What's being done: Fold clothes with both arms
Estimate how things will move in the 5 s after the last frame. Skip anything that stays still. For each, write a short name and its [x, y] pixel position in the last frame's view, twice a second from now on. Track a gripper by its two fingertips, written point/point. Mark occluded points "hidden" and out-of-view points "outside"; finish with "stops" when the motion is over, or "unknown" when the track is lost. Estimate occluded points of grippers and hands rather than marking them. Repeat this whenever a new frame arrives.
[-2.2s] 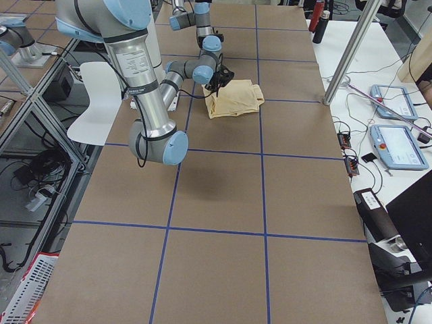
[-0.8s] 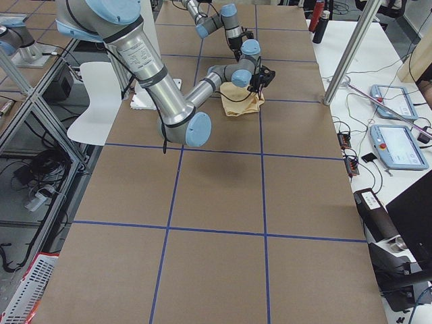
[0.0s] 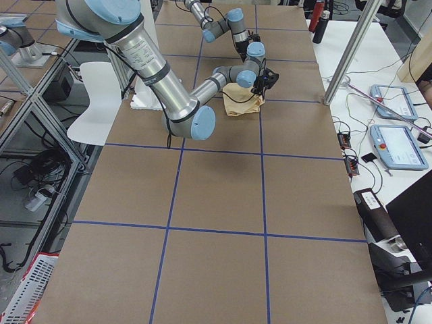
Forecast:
robot's left gripper: [249, 72]/[249, 72] [251, 72]/[251, 72] [251, 72]/[251, 72] [250, 70]/[253, 72] [253, 60]/[257, 64] [260, 43]/[261, 49] [267, 28]/[265, 36] [270, 23]/[268, 31] [274, 18]/[271, 26] stops
robot's right gripper: [261, 94]/[261, 95] [261, 97]/[261, 97] [264, 92]/[260, 96] [266, 87]/[258, 97] [264, 84]/[258, 96] [261, 86]/[260, 98] [266, 90]/[268, 101] [257, 84]/[260, 95] [244, 84]/[247, 94] [245, 84]/[247, 92] [247, 86]/[250, 93]

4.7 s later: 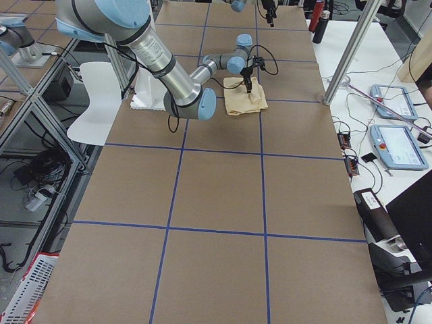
robot's right gripper: [246, 85]/[249, 92] [251, 85]/[254, 92] [261, 82]/[264, 89] [266, 76]/[269, 83] [263, 77]/[267, 86] [260, 84]/[263, 93] [261, 86]/[264, 94] [260, 83]/[263, 92] [257, 82]/[261, 91] [260, 83]/[263, 92] [262, 81]/[265, 90]

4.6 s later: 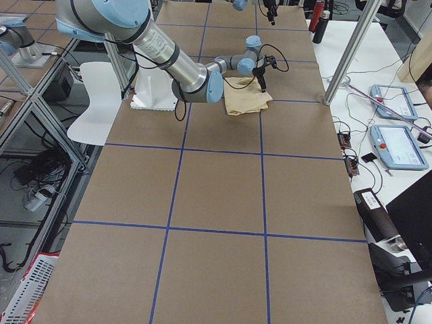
robot's left gripper: [276, 17]/[273, 25] [276, 17]/[273, 25] [276, 17]/[274, 25] [278, 17]/[275, 25] [279, 17]/[276, 25] [275, 17]/[272, 24] [274, 4]/[270, 12] outside outside outside outside
robot's right gripper: [260, 83]/[264, 92] [262, 80]/[266, 89] [267, 74]/[271, 84] [278, 82]/[280, 93] [289, 106]/[292, 119] [293, 137]/[296, 151] [297, 162]/[302, 180] [281, 198]/[288, 221] [264, 212]/[266, 236] [248, 214]/[248, 238] [243, 221]/[243, 245]

